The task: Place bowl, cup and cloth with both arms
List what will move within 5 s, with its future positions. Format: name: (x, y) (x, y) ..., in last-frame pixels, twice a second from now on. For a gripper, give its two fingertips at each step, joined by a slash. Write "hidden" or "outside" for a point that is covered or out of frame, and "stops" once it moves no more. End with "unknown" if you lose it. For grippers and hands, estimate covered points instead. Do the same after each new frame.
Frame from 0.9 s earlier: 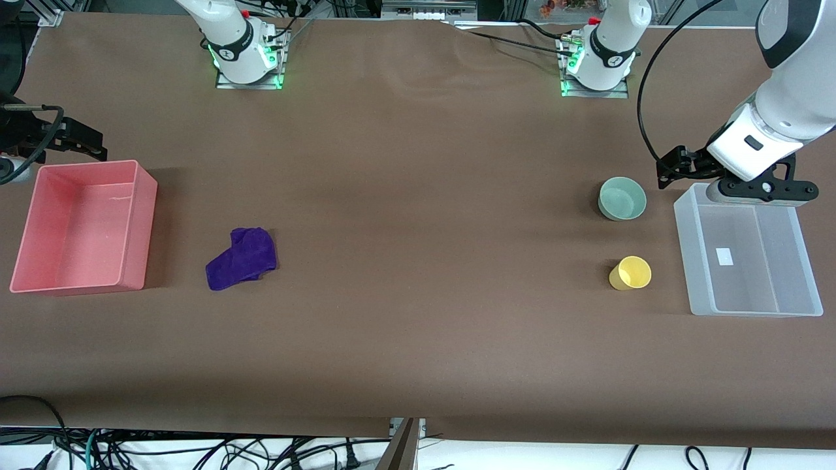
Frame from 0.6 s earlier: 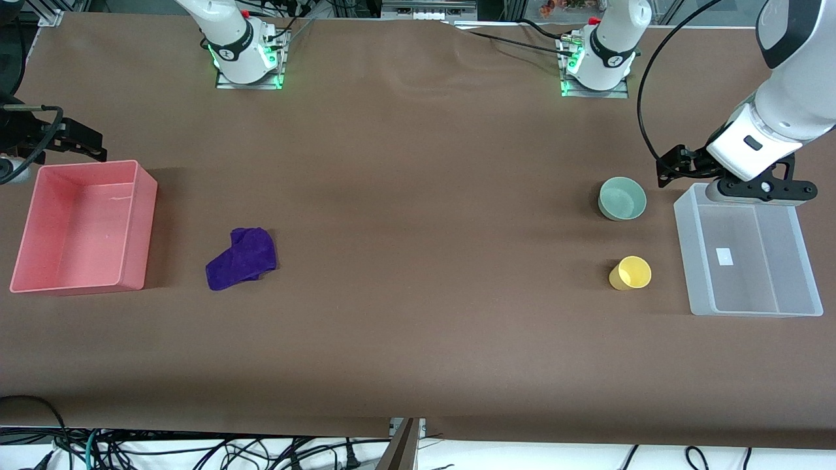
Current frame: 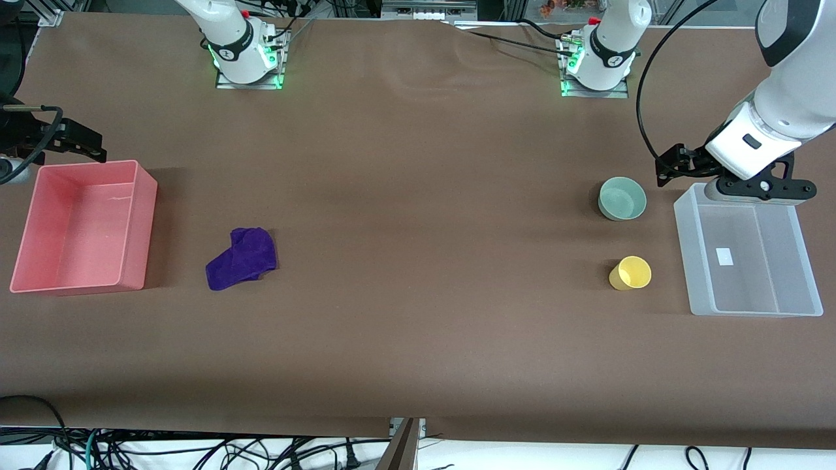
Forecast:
purple cloth: (243, 259) (243, 259) (243, 259) (243, 259) (243, 259) (243, 259) (243, 259) (243, 259) (245, 258) (246, 257) (182, 247)
green bowl: (622, 198) (622, 198) (622, 198) (622, 198) (622, 198) (622, 198) (622, 198) (622, 198) (636, 195) (669, 188) (717, 208)
robot's left gripper: (661, 182)/(711, 185) (660, 181)/(710, 184) (658, 180)/(708, 183) (656, 175)/(705, 179) (646, 165)/(689, 181) (644, 183)/(672, 209) (626, 200)/(648, 228) (620, 215)/(627, 226) (634, 223)/(634, 224) (685, 209)/(686, 210) (750, 231)/(750, 232)
robot's right gripper: (45, 160)/(102, 157) (45, 160)/(102, 157) (45, 160)/(102, 158) (45, 160)/(102, 158) (61, 174)/(116, 171) (124, 215)/(169, 209) (177, 248)/(215, 243) (228, 253)/(262, 248) (234, 254)/(267, 247) (247, 253)/(257, 251) (203, 253)/(208, 252)

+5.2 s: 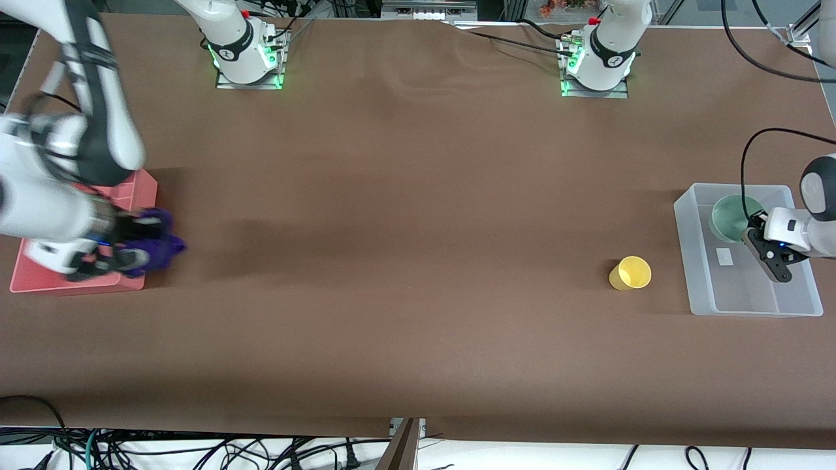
purple cloth: (153, 243) (66, 213) (90, 217) (96, 221) (101, 227) stops
green bowl: (735, 218) (726, 231) (728, 234) (728, 234) hidden hidden (728, 234) stops
yellow cup: (630, 273) (630, 273) (630, 273) (630, 273) (630, 273) (661, 255) (713, 224) (738, 212) (730, 216) (727, 221) (727, 223)
robot's left gripper: (747, 238)/(747, 239) (740, 248)/(744, 253) (745, 234)/(773, 261) (659, 263)/(696, 276) (636, 273)/(656, 278) (648, 272)/(650, 273) (716, 222)/(717, 222) (761, 218)/(763, 219) (748, 217)/(749, 217) (744, 219)/(760, 226) (731, 207)/(772, 225)
robot's right gripper: (148, 236)/(153, 235) (58, 205)/(63, 203) (88, 213)/(92, 211) (83, 217)/(94, 213) (38, 222)/(79, 208) (69, 208)/(117, 197) (56, 187)/(112, 172) (50, 167)/(106, 162) stops

